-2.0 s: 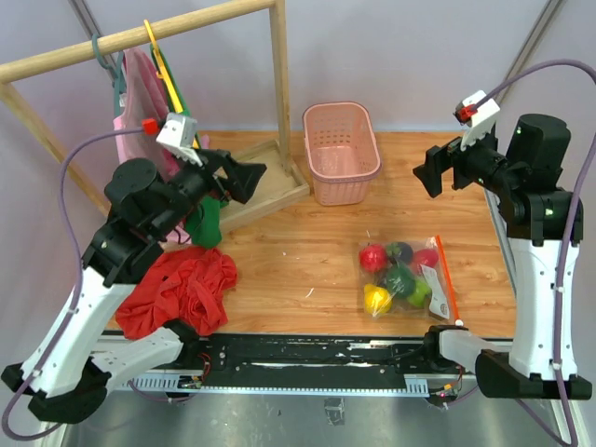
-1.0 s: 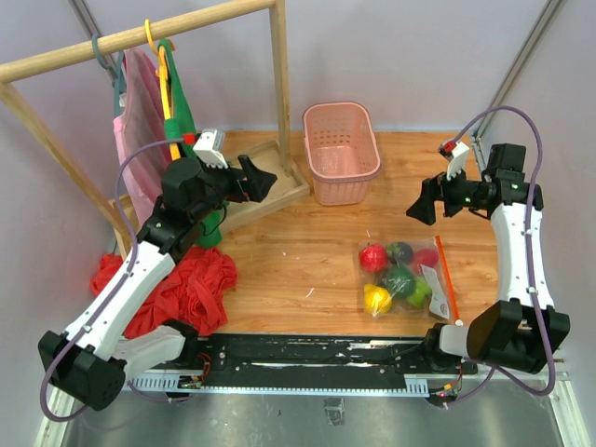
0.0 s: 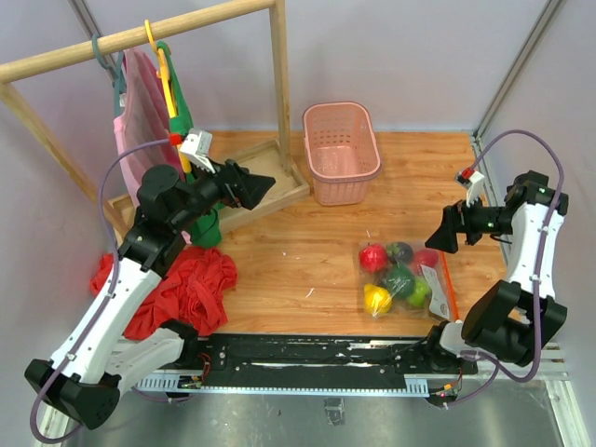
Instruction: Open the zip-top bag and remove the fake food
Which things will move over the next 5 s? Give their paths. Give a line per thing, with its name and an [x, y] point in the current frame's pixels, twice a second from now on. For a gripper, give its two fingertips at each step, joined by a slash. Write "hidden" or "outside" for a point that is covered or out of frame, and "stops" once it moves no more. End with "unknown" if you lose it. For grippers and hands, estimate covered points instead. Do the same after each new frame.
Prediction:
clear zip-top bag of fake food: [407, 278] [407, 278] [407, 278] [407, 278] [407, 278] [402, 279] [390, 272] [374, 267] [364, 259] [361, 261] [358, 262]
robot's left gripper: [249, 171]/[273, 178] [251, 178]/[275, 189] [279, 196]/[302, 211] [291, 206]/[315, 217] [284, 203]/[307, 211] [287, 204]/[309, 212] [292, 200]/[313, 215] [313, 208]/[328, 239] [324, 212]/[335, 243] [336, 236]/[337, 240] [335, 238]/[335, 238]
robot's right gripper: [427, 243]/[445, 230] [429, 260]/[445, 242] [428, 257]/[448, 243] [446, 262]/[468, 261] [441, 268]/[453, 270] [437, 268]/[438, 268] [433, 247]/[434, 247] [388, 241]/[388, 241] [357, 236]/[356, 235] [350, 238]/[350, 237] [358, 247]/[356, 226]

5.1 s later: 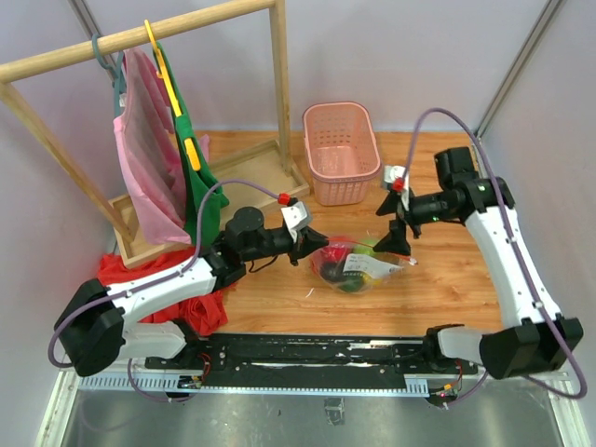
clear zip-top bag of fake food: [358, 263] [349, 260] [346, 259] [363, 256] [352, 260] [345, 262] [340, 262] [347, 260] [351, 257] [358, 254] [363, 252]
robot's left gripper: [329, 242]/[329, 242] [323, 240]/[323, 240] [323, 241]/[323, 241] [316, 224]/[327, 242] [355, 212]/[363, 236] [365, 238]/[365, 238] [349, 242]/[349, 242] [351, 240]/[351, 240] [351, 239]/[351, 239] [353, 235]/[353, 235] [339, 209]/[352, 233]
robot's right gripper: [373, 249]/[375, 216] [378, 263]/[384, 238] [382, 245]/[383, 239] [387, 232]/[387, 230] [378, 236]/[379, 235] [374, 237]/[374, 236] [382, 248]/[392, 211] [372, 241]/[379, 217] [368, 235]/[372, 217] [368, 225]/[368, 221] [371, 225]/[371, 224]

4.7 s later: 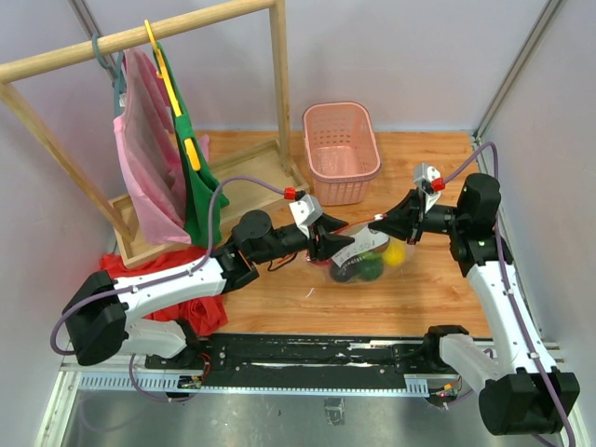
robot's left gripper: [348, 225]/[355, 238] [354, 186]/[369, 211] [374, 205]/[381, 224] [379, 213]/[381, 219] [378, 221]/[378, 221] [370, 224]/[370, 224] [363, 227]/[364, 228] [359, 231]/[360, 232] [360, 233]/[360, 234] [361, 235]/[361, 235] [354, 236]/[354, 237]
robot's right gripper: [369, 224]/[369, 223] [371, 225]/[371, 224] [372, 224]/[372, 223] [371, 225]/[372, 224] [372, 226]/[372, 224] [372, 226]/[372, 225] [372, 226]/[372, 225] [372, 232]/[373, 227] [369, 241]/[370, 223] [365, 232]/[365, 230] [367, 227]/[367, 226]

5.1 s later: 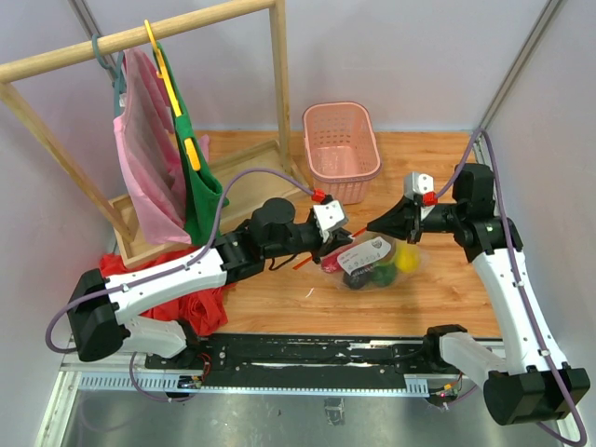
clear zip-top bag of fake food: [370, 260] [372, 257] [375, 255] [378, 253] [380, 250] [380, 250] [381, 250] [381, 250] [380, 254] stops
robot's left gripper: [351, 238]/[352, 239] [345, 244]/[345, 244] [339, 247]/[339, 248] [331, 253]/[332, 254] [323, 259]/[323, 259] [317, 264]/[317, 264] [312, 266]/[313, 267] [302, 256]/[314, 273] [323, 208]/[338, 228] [335, 218]/[340, 226] [342, 234]/[345, 241]
robot's right gripper: [367, 226]/[367, 225] [371, 221]/[371, 220] [375, 215]/[375, 213] [377, 213]/[377, 212] [379, 213]/[379, 212] [384, 211]/[384, 210] [384, 211]/[384, 209] [384, 212]/[384, 211] [384, 219]/[384, 218] [384, 224]/[384, 223] [384, 226]/[384, 225]

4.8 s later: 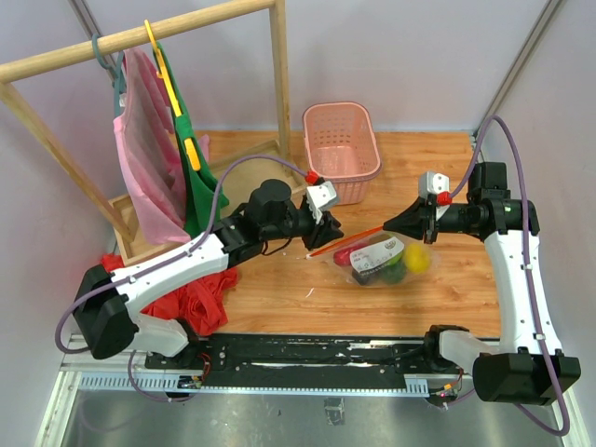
clear zip-top bag of fake food: [379, 257] [379, 257] [379, 256] [340, 229] [329, 249] [322, 260] stops
robot's left gripper: [341, 227]/[344, 234] [346, 235]/[349, 243] [355, 242]/[355, 242] [338, 213]/[338, 213] [335, 240]/[335, 240] [345, 243]/[345, 243] [346, 251]/[346, 251] [349, 254]/[349, 254] [346, 253]/[346, 253] [347, 249]/[347, 249] [349, 240]/[349, 240]
robot's right gripper: [384, 226]/[384, 225] [384, 226]/[384, 225] [383, 225]/[384, 224] [372, 199]/[372, 198] [368, 214]/[371, 192] [358, 268]/[357, 246] [350, 256]/[352, 248] [353, 255]/[357, 246] [346, 257]/[354, 240] [337, 260]/[350, 239] [332, 253]/[350, 241]

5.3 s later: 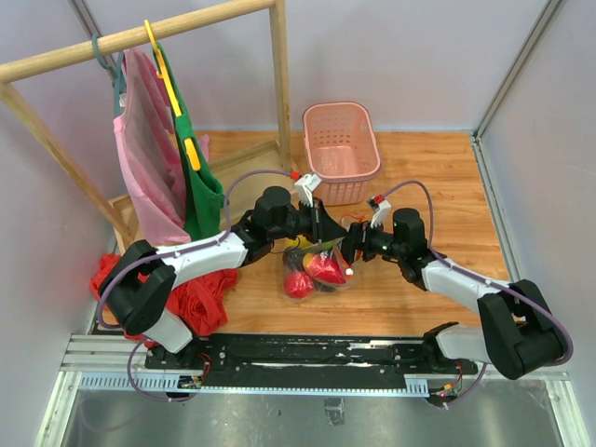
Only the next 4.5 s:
robot's left gripper: [348, 234]/[348, 234] [346, 227]/[346, 227] [342, 227]/[342, 227] [342, 248]/[342, 248] [339, 247]/[340, 248] [314, 232]/[320, 232] [304, 222]/[305, 222] [305, 225]/[307, 225] [312, 236]/[314, 236] [320, 233]/[322, 233]
robot's right gripper: [328, 249]/[347, 243] [322, 242]/[342, 242] [326, 240]/[341, 236] [329, 232]/[342, 225] [324, 237]/[341, 228] [324, 239]/[339, 231] [322, 239]/[337, 230] [321, 239]/[336, 230] [317, 239]/[335, 226] [316, 252]/[335, 236]

